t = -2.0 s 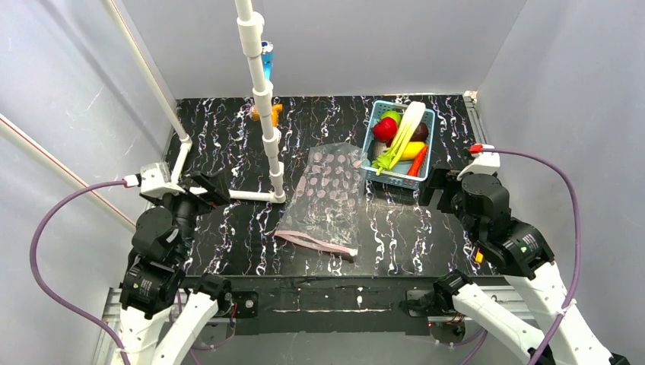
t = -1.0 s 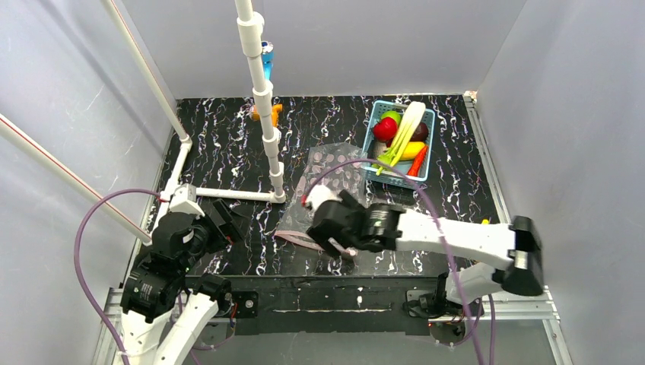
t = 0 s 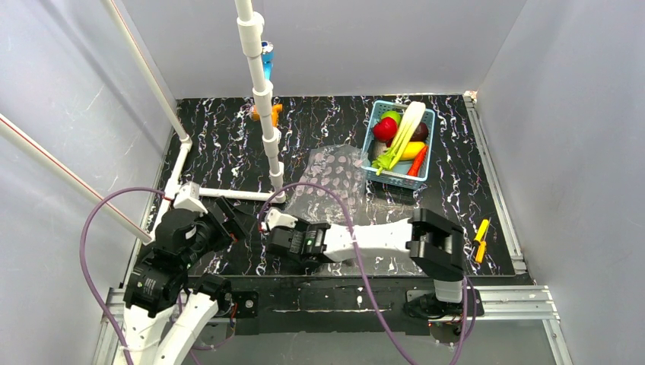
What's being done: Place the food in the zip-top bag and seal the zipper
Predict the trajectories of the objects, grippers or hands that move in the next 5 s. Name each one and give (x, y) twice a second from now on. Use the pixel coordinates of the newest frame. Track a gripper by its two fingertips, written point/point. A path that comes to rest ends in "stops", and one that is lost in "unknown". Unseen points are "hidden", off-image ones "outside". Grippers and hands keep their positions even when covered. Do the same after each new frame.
clear zip-top bag with pink zipper: (324, 201) (317, 198) (314, 198) (313, 198) (288, 205) (278, 217) (288, 223) (292, 224) (292, 224) (295, 226) (296, 229)
robot's left gripper: (231, 225)/(255, 216) (223, 206)/(246, 201) (270, 203)/(287, 201) (302, 208)/(318, 211) (272, 198)/(272, 198) (272, 210)/(272, 210) (311, 213)/(311, 213) (307, 209)/(307, 209) (311, 211)/(311, 211) (316, 212)/(316, 212) (319, 219)/(319, 219)
robot's right gripper: (316, 228)/(316, 228) (313, 203)/(313, 203) (311, 198)/(311, 198) (318, 197)/(318, 197) (299, 207)/(299, 207) (291, 214)/(291, 214) (338, 221)/(346, 219) (355, 185)/(377, 182) (390, 150)/(410, 164) (387, 150)/(405, 165) (381, 152)/(395, 162)

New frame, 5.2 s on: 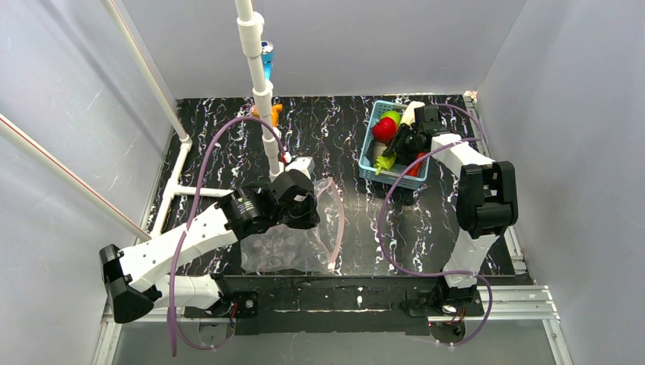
celery stalk: (400, 136) (415, 141) (408, 146) (391, 147) (392, 149) (390, 153) (391, 153) (390, 156) (385, 170) (379, 188) (373, 215)
robot's left gripper: (320, 219)/(320, 219) (318, 216)/(318, 216) (317, 210)/(317, 210) (318, 210)/(318, 210) (318, 210)/(318, 210) (319, 211)/(319, 211) (318, 212)/(318, 212) (318, 213)/(318, 213) (318, 211)/(318, 211) (318, 205)/(318, 205) (318, 203)/(318, 203)
robot's right gripper: (384, 154)/(393, 160) (402, 157)/(402, 157) (405, 164)/(406, 164) (403, 175)/(403, 175) (394, 166)/(398, 165) (377, 155)/(402, 152) (377, 155)/(399, 149) (388, 151)/(391, 150) (395, 149)/(395, 149) (375, 190)/(375, 190) (379, 222)/(380, 222)

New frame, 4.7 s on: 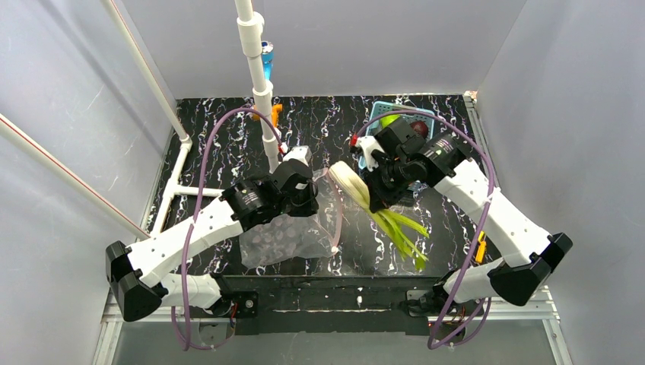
clear zip-top bag with pink zipper: (294, 222) (296, 220) (298, 222) (299, 225) (298, 224) (297, 220) (303, 216) (309, 229) stops
celery stalk: (375, 208) (372, 220) (364, 221) (361, 219) (364, 227) (358, 224) (345, 220) (343, 228) stops
robot's left gripper: (318, 205)/(318, 205) (319, 203)/(319, 203) (328, 208)/(328, 208) (330, 210)/(330, 210) (327, 214)/(327, 214) (322, 209)/(322, 209) (332, 208)/(332, 208) (338, 215)/(338, 215) stops
robot's right gripper: (373, 208)/(374, 208) (378, 227)/(378, 227) (355, 218)/(355, 218) (352, 219)/(352, 219) (355, 228)/(355, 228) (353, 226)/(353, 226) (331, 212)/(334, 210) (327, 203)/(340, 199) (351, 219)/(372, 209) (360, 213)/(386, 211) (359, 226)/(380, 226)

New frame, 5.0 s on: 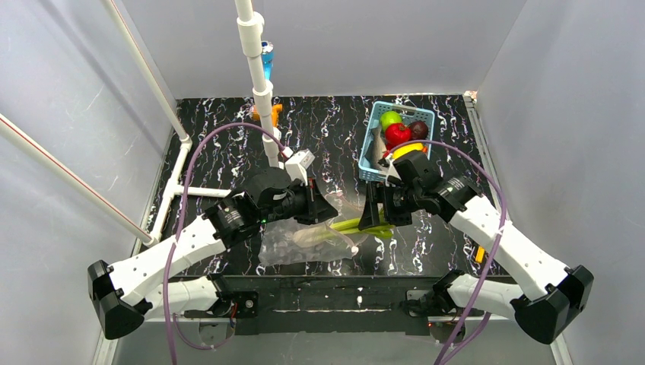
clear zip-top bag with pink zipper: (310, 230) (319, 224) (346, 211) (365, 201) (352, 206) (347, 218) (348, 218) (346, 217) (359, 193) (352, 196) (340, 203)
celery stalk: (342, 231) (345, 222) (362, 192) (374, 175) (358, 183) (355, 203) (357, 209) (355, 210) (368, 206) (357, 214) (343, 224)
robot's left gripper: (338, 212)/(338, 212) (339, 212)/(339, 212) (360, 197)/(360, 197) (365, 190)/(365, 190) (356, 201)/(356, 201) (356, 198)/(356, 198) (354, 194)/(354, 194) (353, 195)/(353, 195) (350, 180)/(350, 180) (339, 198)/(339, 198) (329, 194)/(329, 194)
robot's right gripper: (359, 226)/(380, 226) (369, 221)/(369, 221) (374, 176)/(375, 176) (373, 171)/(374, 171) (355, 190)/(356, 190) (351, 190)/(366, 186) (383, 195)/(406, 193) (381, 210)/(386, 210) (372, 171)/(372, 171) (361, 184)/(364, 183) (355, 164)/(375, 156)

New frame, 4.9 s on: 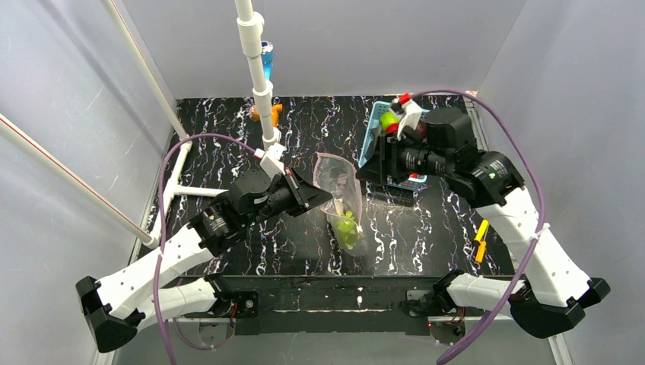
clear zip-top bag with pink zipper: (342, 203) (336, 205) (338, 204) (339, 205) (340, 205) (340, 205) (342, 200) (344, 186) (343, 183) (345, 185) (339, 180)
celery stalk: (345, 223) (338, 226) (340, 226) (340, 227) (341, 228) (341, 228) (342, 223) (340, 208) (335, 208) (337, 210) (330, 201)
grey toy fish: (379, 147) (379, 147) (379, 147) (380, 148) (380, 148) (380, 147) (386, 142) (399, 133) (396, 164) (390, 193) (384, 192)
robot's left gripper: (331, 195)/(331, 195) (327, 196)/(327, 196) (329, 195)/(329, 195) (331, 196)/(331, 196) (332, 196)/(332, 196) (333, 196)/(333, 196) (334, 195)/(334, 195) (340, 171)/(340, 171) (340, 174)/(340, 174) (344, 176)/(344, 176) (352, 162)/(352, 162)
robot's right gripper: (356, 174)/(370, 169) (377, 129)/(406, 131) (375, 146)/(394, 155) (373, 153)/(391, 161) (370, 161)/(388, 168) (373, 161)/(385, 166) (392, 155)/(392, 155) (404, 151)/(404, 151) (405, 188)/(406, 188) (405, 220)/(405, 220) (407, 224)/(407, 224)

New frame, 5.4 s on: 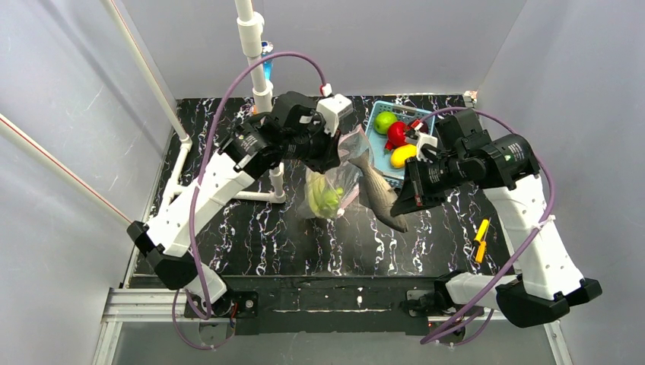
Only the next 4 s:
clear zip-top bag with pink zipper: (335, 175) (340, 196) (347, 197) (354, 197) (359, 203) (363, 206) (350, 193) (347, 195) (346, 196)
celery stalk: (324, 194) (331, 212) (338, 212) (345, 212) (349, 218) (351, 224) (341, 216) (336, 217) (334, 218)
grey toy fish: (378, 191) (371, 192) (372, 186) (373, 181) (364, 194) (352, 214) (345, 206) (341, 208) (339, 209)
robot's left gripper: (342, 162)/(342, 162) (356, 186)/(356, 186) (371, 194)/(371, 194) (367, 189)/(367, 189) (366, 186)/(366, 186) (369, 189)/(369, 189) (339, 175)/(339, 175) (341, 179)/(341, 179) (345, 182)/(345, 182)
robot's right gripper: (394, 213)/(394, 213) (384, 208)/(384, 208) (388, 198)/(388, 198) (378, 191)/(382, 193) (369, 180)/(387, 185) (385, 182)/(407, 183) (410, 142)/(441, 152) (395, 143)/(420, 155) (402, 159)/(422, 165)

